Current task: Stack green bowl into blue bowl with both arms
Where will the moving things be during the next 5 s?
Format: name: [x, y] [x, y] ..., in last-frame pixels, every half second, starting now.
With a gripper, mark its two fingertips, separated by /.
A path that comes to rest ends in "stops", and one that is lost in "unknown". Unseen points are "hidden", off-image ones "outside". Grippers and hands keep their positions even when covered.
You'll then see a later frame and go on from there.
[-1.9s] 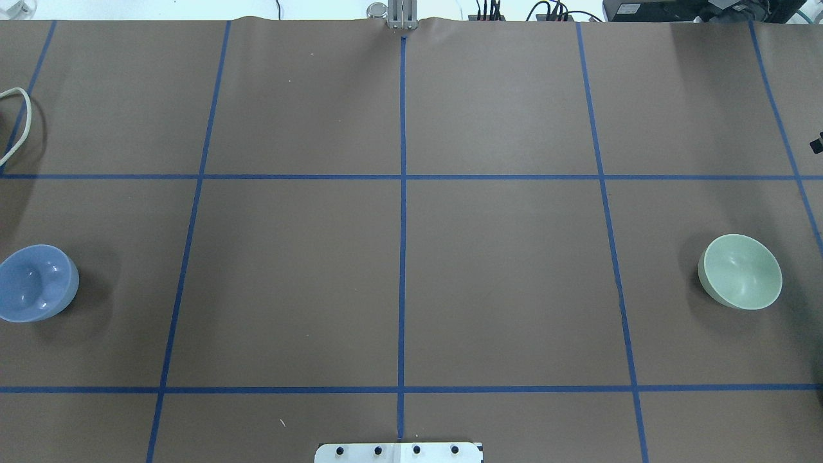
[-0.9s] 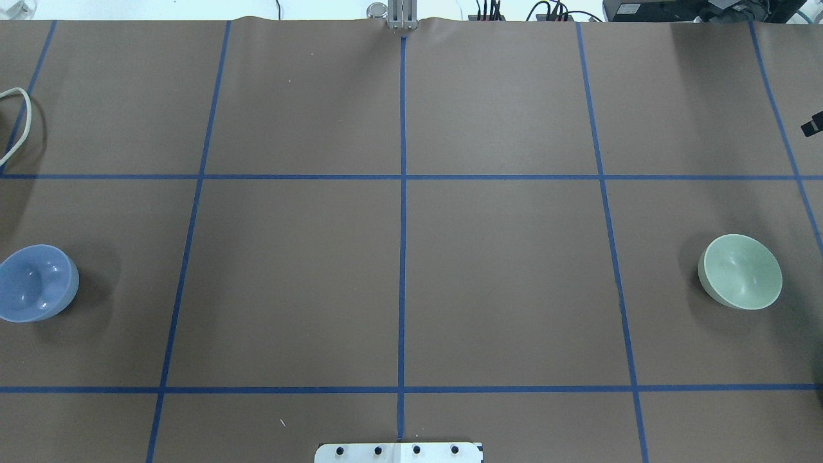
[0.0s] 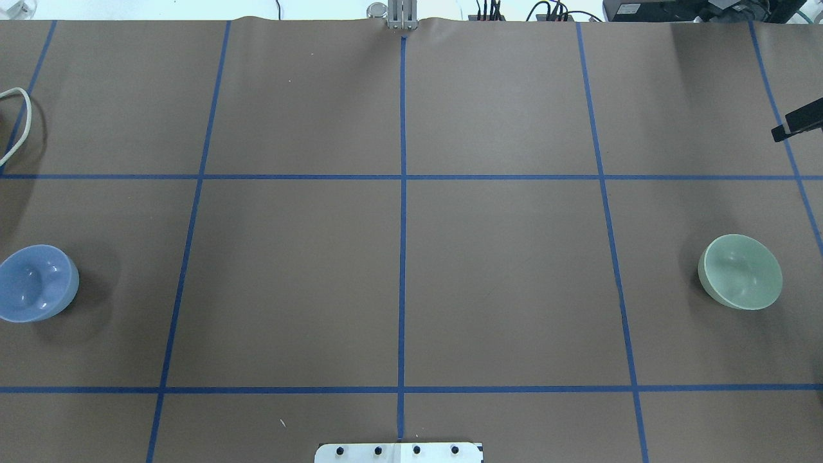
blue bowl: [36, 283] [36, 283] [36, 283] [36, 283] [36, 283] [36, 283] [37, 282] [65, 262] [92, 243] [191, 221] [310, 219]
robot's left gripper: outside outside outside outside/[20, 234] outside/[26, 260] outside/[27, 276] [11, 276]/[27, 277] [23, 274]/[25, 274] [52, 259]/[55, 259] [155, 221]/[158, 220] [278, 229]/[280, 229]
robot's right gripper: [775, 136]/[820, 130] [722, 173]/[766, 169] [745, 233]/[788, 223] [776, 245]/[816, 232] [775, 242]/[816, 229] [773, 239]/[814, 226] [771, 238]/[812, 226] [771, 238]/[812, 225] [771, 237]/[811, 225] [771, 239]/[813, 228] [772, 243]/[814, 234]

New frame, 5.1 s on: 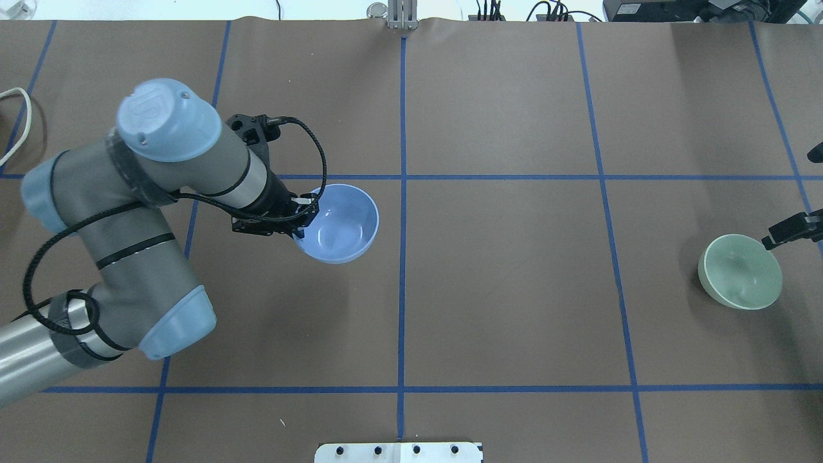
blue bowl: [337, 224] [357, 227] [359, 230] [362, 234] [364, 238] [380, 242] [397, 244] stops
green bowl: [741, 271] [741, 271] [741, 271] [739, 269] [735, 266] [725, 257] [704, 228] [691, 205] [688, 200] [681, 191] [637, 170]
robot's left gripper: [298, 234]/[300, 233] [323, 239]/[326, 238] [324, 240]/[326, 240] [325, 243]/[328, 242] [329, 247]/[331, 247] [342, 253]/[345, 252] [363, 257]/[365, 256] [370, 255]/[372, 254] [368, 256]/[372, 255] [358, 258]/[386, 251] [295, 235]/[343, 227]
robot's right gripper: [767, 244]/[810, 236] [732, 249]/[775, 242] [738, 258]/[779, 251] [745, 261]/[775, 256] [755, 261]/[761, 260] [750, 256]/[752, 256] [729, 225]/[732, 225] [716, 205]/[718, 205] [714, 200]/[716, 200] [709, 195]/[712, 195] [675, 171]/[677, 172]

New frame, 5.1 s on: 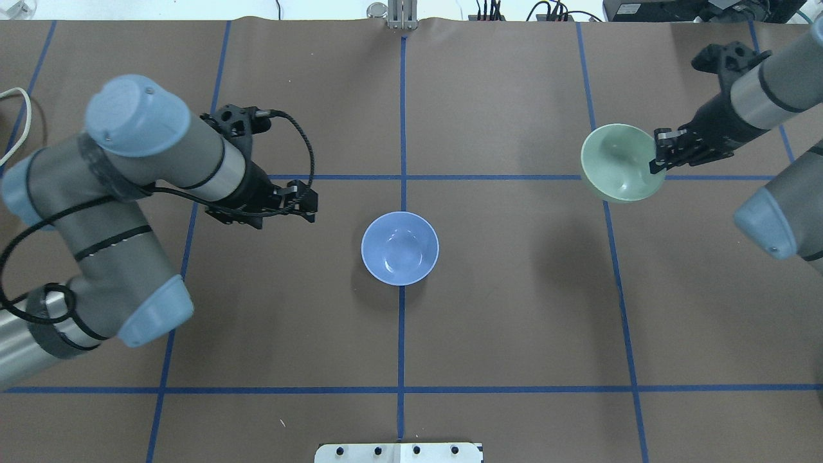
green bowl: [622, 163] [550, 186] [478, 209] [419, 225] [397, 224] [393, 223] [397, 228] [401, 233] [401, 237] [401, 240] [401, 244]
robot's left gripper: [263, 222]/[310, 217] [131, 195]/[176, 200] [32, 179]/[78, 190] outside/[21, 184] outside stops
robot's right gripper: [650, 169]/[652, 169] [540, 189]/[543, 189] [486, 215]/[489, 215] [455, 231]/[458, 231] [434, 228]/[437, 229] [428, 228]/[431, 228] [427, 232]/[429, 232] [437, 237]/[440, 237] [437, 244]/[440, 244] [436, 247]/[439, 248] [431, 243]/[457, 244]

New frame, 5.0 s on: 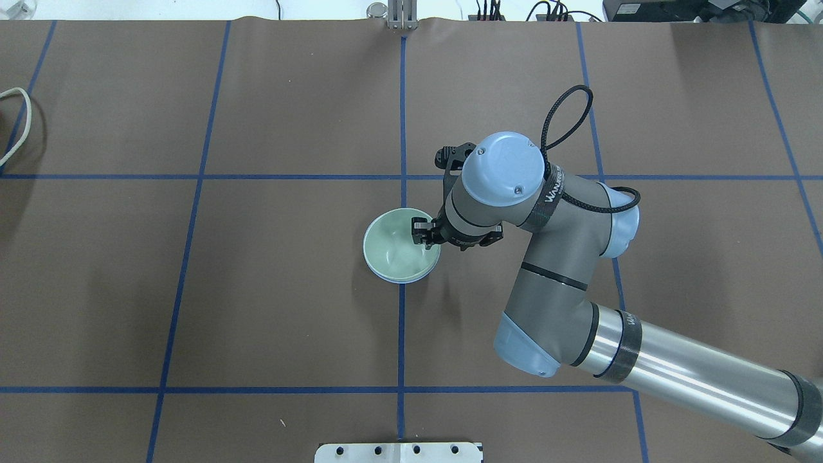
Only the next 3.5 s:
robot's right gripper: [431, 243]/[457, 244] [443, 194]/[493, 196] [546, 108]/[595, 109] [658, 84]/[703, 78] [753, 80]/[796, 70] [807, 115]/outside outside outside

